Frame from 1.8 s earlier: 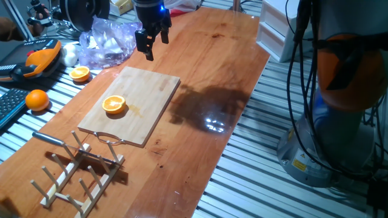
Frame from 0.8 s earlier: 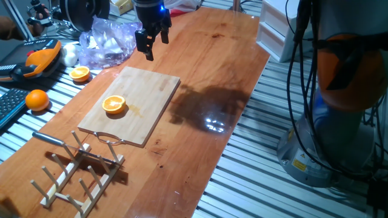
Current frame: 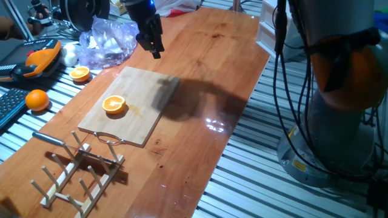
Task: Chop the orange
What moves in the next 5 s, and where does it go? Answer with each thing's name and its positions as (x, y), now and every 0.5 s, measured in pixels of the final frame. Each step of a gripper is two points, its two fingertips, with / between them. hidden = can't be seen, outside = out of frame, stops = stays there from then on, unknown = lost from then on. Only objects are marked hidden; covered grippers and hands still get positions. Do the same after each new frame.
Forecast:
gripper: (157, 57)/(160, 51) (158, 55)/(158, 55) (158, 55)/(158, 55) (158, 55)/(158, 55) (148, 53)/(148, 53) (126, 54)/(126, 54) (118, 69)/(118, 69) (113, 87)/(113, 87) (100, 98)/(100, 98) (91, 109)/(91, 109) (92, 110)/(92, 110)

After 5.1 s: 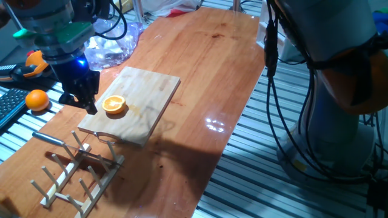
gripper: (92, 110)/(92, 110) (91, 110)/(91, 110) (91, 110)/(91, 110) (79, 123)/(79, 123) (69, 134)/(70, 131) (65, 144)/(69, 137) (66, 151)/(71, 142) (75, 151)/(80, 142) (81, 152)/(83, 147) stops

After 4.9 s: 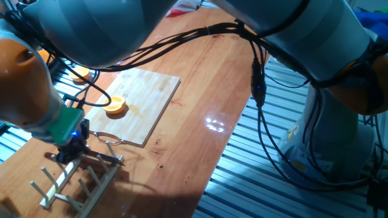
steel cleaver: (78, 150) (75, 148) (73, 141) (73, 130) (76, 121) (80, 117) (85, 113) (90, 111) stops
gripper: (82, 149)/(83, 148) (77, 146)/(77, 146) (70, 137)/(70, 136) (71, 126)/(71, 125) (75, 116)/(76, 115) (78, 112)/(79, 112) (86, 108)/(86, 108) (92, 107)/(93, 106) stops

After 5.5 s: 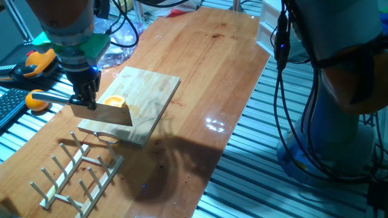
steel cleaver: (89, 110) (88, 111) (88, 113) (89, 106) (91, 95) (93, 86) (95, 87) (96, 88) (97, 88) (98, 90) (99, 91)
gripper: (91, 106)/(91, 106) (87, 109)/(87, 109) (87, 109)/(87, 109) (87, 109)/(88, 109) (86, 94)/(86, 94) (95, 83)/(96, 82) (98, 84)/(99, 83) (97, 85)/(98, 84) (98, 86)/(98, 86) (99, 87)/(99, 87) (100, 89)/(101, 89)

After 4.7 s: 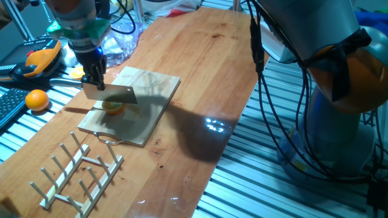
steel cleaver: (99, 91) (100, 91) (100, 92) (101, 93) (102, 94) (105, 96) (106, 97) (107, 98) stops
gripper: (100, 88)/(100, 88) (101, 89)/(101, 89) (101, 90)/(102, 90) (102, 91)/(102, 90) (103, 92)/(103, 92) (105, 95)/(106, 94) (107, 96)/(107, 95) (108, 96)/(108, 96) (108, 96)/(109, 96) stops

